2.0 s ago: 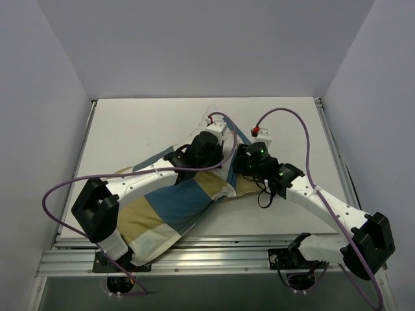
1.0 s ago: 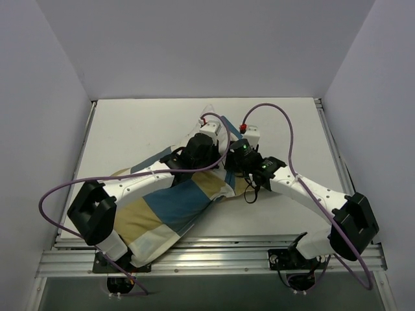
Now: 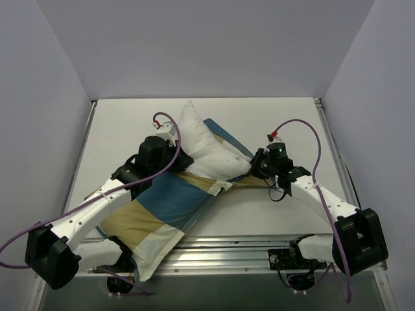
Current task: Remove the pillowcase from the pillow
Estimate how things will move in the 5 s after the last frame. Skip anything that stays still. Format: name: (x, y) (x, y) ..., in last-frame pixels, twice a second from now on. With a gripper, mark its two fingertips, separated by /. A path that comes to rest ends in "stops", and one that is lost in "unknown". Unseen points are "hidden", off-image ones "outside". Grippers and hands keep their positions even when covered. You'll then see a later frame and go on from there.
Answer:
white pillow: (171, 185) (170, 186) (177, 188) (178, 189) (193, 167) (189, 165) (201, 164) (211, 163) (213, 164) (214, 167) (215, 168)
blue, tan and cream pillowcase: (165, 201) (165, 201) (171, 202) (171, 202) (184, 174) (185, 166) (202, 161) (215, 157) (218, 158) (219, 160) (219, 161)
robot's left gripper: (191, 159)/(191, 159) (184, 151)/(184, 151) (174, 148)/(196, 146) (160, 185)/(180, 179) (174, 138)/(194, 132) (155, 148)/(176, 142) (162, 160)/(182, 154) (182, 138)/(202, 134) (159, 140)/(182, 138) (186, 181)/(207, 191) (190, 183)/(208, 190)
robot's right gripper: (245, 169)/(245, 169) (246, 172)/(247, 172) (257, 141)/(275, 143) (230, 151)/(239, 149) (227, 179)/(227, 178) (212, 172)/(226, 165) (216, 181)/(228, 176) (200, 196)/(211, 189) (218, 163)/(233, 159) (217, 167)/(232, 161) (211, 175)/(225, 168)

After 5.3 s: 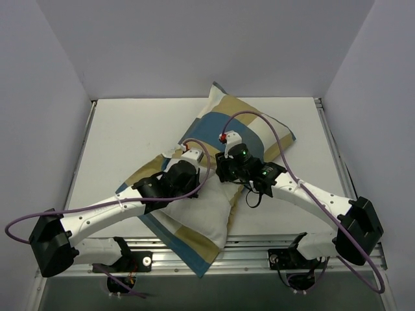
white pillow: (215, 168) (211, 168) (210, 170) (216, 153) (219, 148) (220, 159) (221, 161) (220, 160) (222, 164) (222, 164) (219, 166)
blue, tan and cream pillowcase: (219, 161) (224, 153) (226, 152) (235, 145) (239, 139) (242, 142) (249, 145) stops
robot's left gripper: (198, 185)/(199, 185) (186, 176)/(186, 176) (183, 177)/(183, 177) (203, 145)/(203, 145) (209, 139)/(209, 139) (189, 174)/(190, 174) (184, 183)/(185, 183) (196, 162)/(207, 168) (169, 137)/(189, 137) (198, 160)/(200, 159) (194, 139)/(194, 139)
robot's right gripper: (218, 172)/(224, 169) (244, 152)/(244, 152) (241, 149)/(245, 149) (243, 174)/(255, 174) (234, 187)/(241, 186) (256, 166)/(256, 166) (263, 168)/(264, 168) (256, 163)/(269, 165) (246, 163)/(261, 163) (240, 165)/(255, 163) (230, 151)/(245, 148)

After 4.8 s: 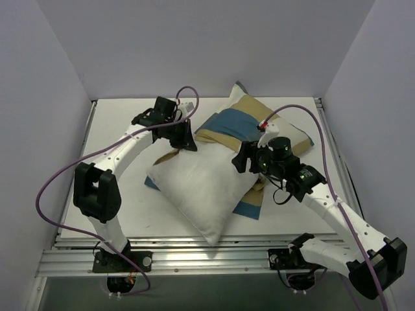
white pillow: (222, 163) (213, 172) (213, 175) (214, 175) (209, 170) (202, 173) (195, 176) stops
blue, tan and cream pillowcase: (249, 140) (249, 149) (252, 150) (254, 149) (259, 146) (254, 150) (249, 155) (245, 153) (246, 153) (248, 149) (245, 149)
robot's left gripper: (196, 149)/(196, 149) (194, 153)/(194, 153) (189, 157)/(190, 158) (189, 158)/(189, 158) (183, 157)/(183, 157) (169, 163)/(169, 164) (176, 143)/(198, 156) (208, 157)/(224, 176) (207, 170)/(216, 178) (216, 167)/(216, 168) (214, 169)/(214, 169)
robot's right gripper: (233, 161)/(248, 159) (219, 137)/(234, 132) (199, 147)/(213, 140) (209, 144)/(209, 144) (255, 124)/(255, 124) (263, 128)/(263, 128) (245, 134)/(258, 136) (252, 159)/(270, 160) (248, 173)/(264, 173) (233, 185)/(249, 183) (230, 181)/(235, 180)

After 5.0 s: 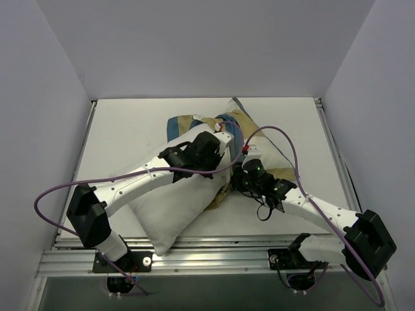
white pillow: (192, 175) (196, 191) (197, 199) (188, 190) (168, 158) (143, 142) (153, 144) (158, 145) (164, 141) stops
blue, tan and cream pillowcase: (245, 149) (243, 150) (267, 166) (284, 155) (280, 138) (293, 118) (304, 123) (296, 132) (293, 133) stops
robot's left gripper: (214, 169)/(214, 169) (205, 175)/(205, 175) (195, 189)/(195, 190) (179, 174)/(179, 174) (154, 140)/(155, 140) (133, 123)/(133, 123) (135, 120)/(136, 120) (127, 127)/(148, 119) (100, 117)/(126, 111) (48, 147)/(83, 140) (28, 186)/(65, 175)
robot's right gripper: (231, 180)/(234, 180) (267, 157)/(267, 157) (308, 152)/(308, 152) (322, 131)/(322, 131) (303, 98)/(303, 98) (340, 70)/(340, 70) (313, 71)/(313, 71) (280, 107)/(289, 113) (303, 72)/(324, 82) (343, 105)/(375, 118) (358, 139)/(389, 154)

